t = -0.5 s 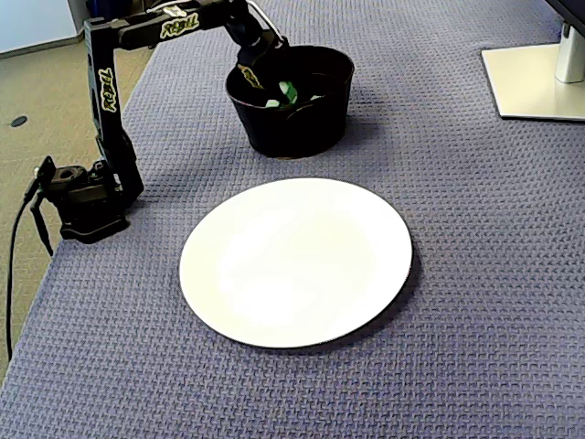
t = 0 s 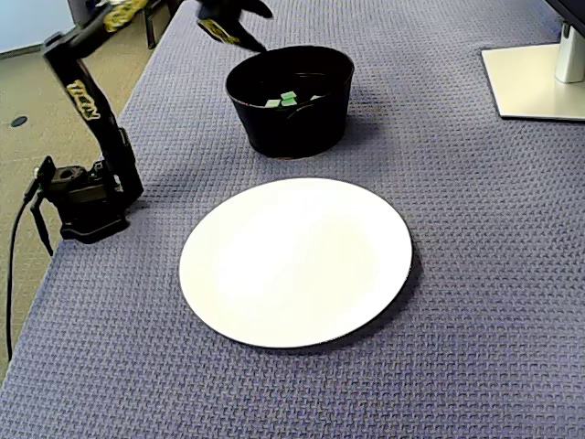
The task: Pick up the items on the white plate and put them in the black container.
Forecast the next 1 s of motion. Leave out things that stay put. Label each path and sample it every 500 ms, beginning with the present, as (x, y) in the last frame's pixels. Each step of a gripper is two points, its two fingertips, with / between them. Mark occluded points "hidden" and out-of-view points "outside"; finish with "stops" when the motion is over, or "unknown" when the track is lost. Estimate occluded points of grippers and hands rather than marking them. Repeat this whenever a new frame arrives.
gripper: (267, 51)/(275, 29) (238, 111)/(238, 111) (183, 204)/(183, 204)

